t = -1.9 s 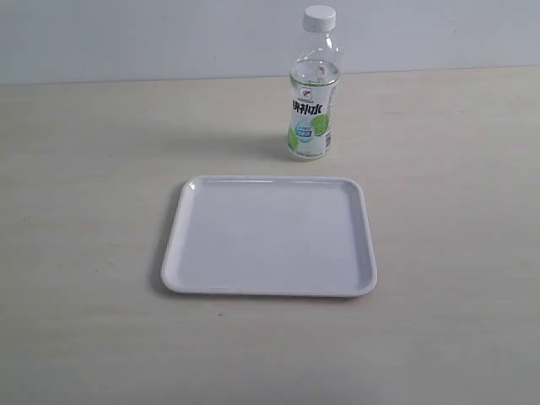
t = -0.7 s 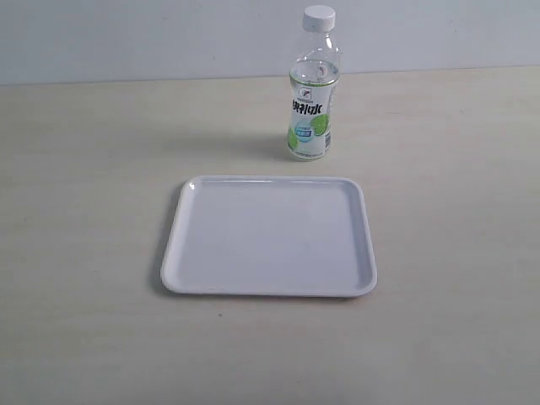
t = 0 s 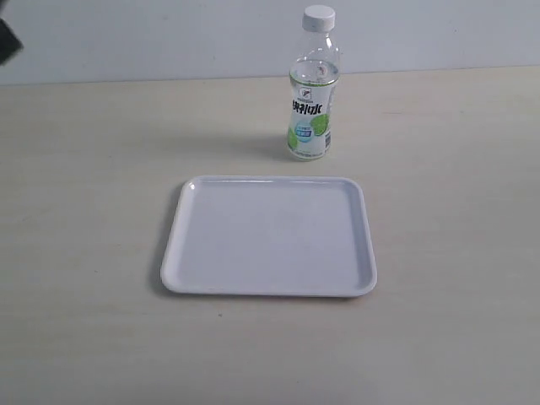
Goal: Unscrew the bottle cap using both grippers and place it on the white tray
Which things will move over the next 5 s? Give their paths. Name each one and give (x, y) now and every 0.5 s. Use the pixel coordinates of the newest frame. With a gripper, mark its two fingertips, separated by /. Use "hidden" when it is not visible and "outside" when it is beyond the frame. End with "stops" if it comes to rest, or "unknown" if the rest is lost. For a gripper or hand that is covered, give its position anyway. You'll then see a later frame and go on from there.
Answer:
robot's left gripper: outside (228, 122)/(252, 142) (272, 106)/(309, 139) (281, 104)/(322, 134) (301, 103)/(343, 133) (298, 99)/(342, 123) (299, 95)/(343, 119) (307, 97)/(352, 122) (307, 96)/(352, 121) (316, 101)/(345, 119) (319, 104)/(345, 122)

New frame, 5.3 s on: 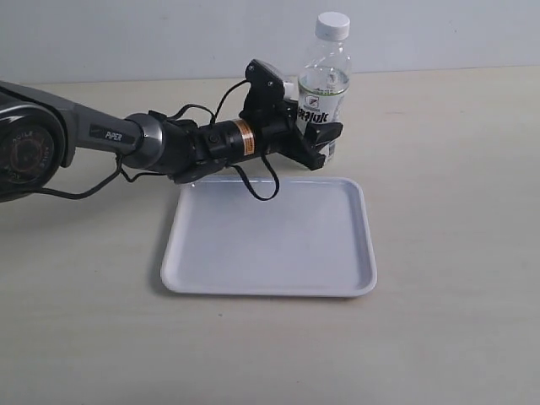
clear plastic bottle with green label: (321, 97) (310, 102) (299, 106) (302, 110) (305, 113) stops
white bottle cap: (332, 25) (321, 31) (309, 37) (313, 43) (318, 48) (322, 52) stops
robot's left gripper: (322, 107)/(347, 127) (317, 114)/(341, 138) (304, 109)/(325, 135) (306, 112)/(326, 139) (310, 117)/(329, 146) stops
robot's right gripper: outside outside outside outside outside outside (295, 44)/(338, 36) (305, 48)/(349, 35) (301, 56)/(344, 43) (301, 65)/(340, 54) (305, 65)/(337, 54)

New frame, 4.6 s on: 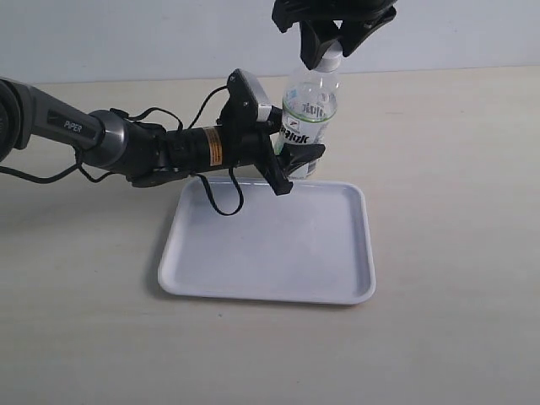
robot's right gripper: (303, 64)/(338, 54) (305, 65)/(336, 53) (309, 70)/(331, 49) (317, 75)/(322, 45) (330, 69)/(305, 39) (332, 66)/(302, 40) (330, 75)/(300, 30) (303, 61)/(329, 26) (296, 56)/(335, 31) (299, 61)/(338, 38) (299, 63)/(336, 41)

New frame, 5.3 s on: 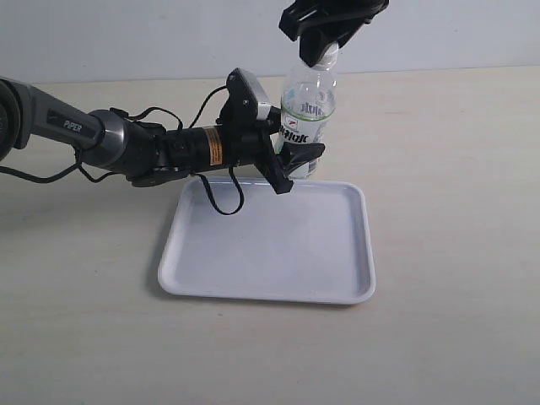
clear plastic bottle with green label: (306, 115) (304, 114) (301, 112) (298, 110) (292, 107) (296, 110) stops
white bottle cap: (321, 51) (317, 49) (312, 47) (303, 42) (289, 38) (296, 41) (307, 43) (310, 45) (310, 46) (308, 44) (304, 40)
robot's right gripper: (303, 62)/(330, 46) (303, 60)/(324, 39) (313, 64)/(310, 31) (318, 51)/(298, 27) (306, 33)/(306, 33) (317, 63)/(299, 19) (273, 40)/(315, 11) (283, 63)/(324, 36) (292, 58)/(318, 41) (295, 61)/(314, 38) (301, 58)/(298, 24)

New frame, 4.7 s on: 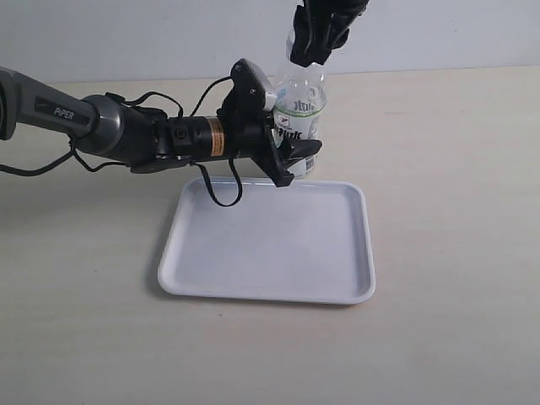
clear plastic bottle with green label: (300, 111) (297, 108) (296, 103) (286, 103) (277, 101) (274, 97) (273, 95) (273, 96) (274, 98) stops
white bottle cap: (305, 43) (303, 37) hidden (370, 153) (349, 192) (331, 231) (327, 245) stops
robot's left gripper: (307, 117)/(326, 146) (305, 117)/(324, 144) (303, 112)/(325, 138) (286, 108)/(309, 130) (285, 110)/(307, 133) (282, 107)/(305, 128) (282, 108)/(305, 128) (282, 108)/(305, 128) (284, 110)/(306, 132) (283, 105)/(311, 132) (273, 100)/(300, 125)
robot's right gripper: (297, 64)/(306, 34) (306, 57)/(292, 23) (296, 9)/outside (366, 49)/(391, 22) (325, 223)/(354, 211) (303, 237)/(331, 224) (307, 253)/(333, 238) (300, 257)/(340, 233) (301, 245)/(340, 219) stops

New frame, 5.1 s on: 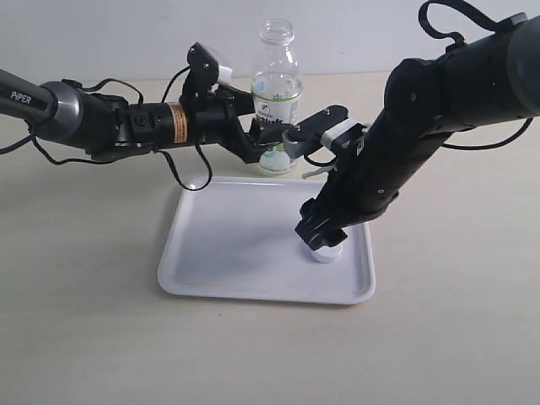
robot's left gripper: (273, 103)/(299, 129) (270, 112)/(291, 140) (259, 138)/(271, 159) (243, 143)/(243, 143) (179, 102)/(180, 102) (56, 27)/(57, 27) outside outside outside outside outside
robot's right gripper: (303, 246)/(342, 218) (303, 246)/(342, 218) (303, 246)/(342, 218) (303, 242)/(340, 216) (319, 190)/(320, 190) (323, 188)/(323, 187) stops

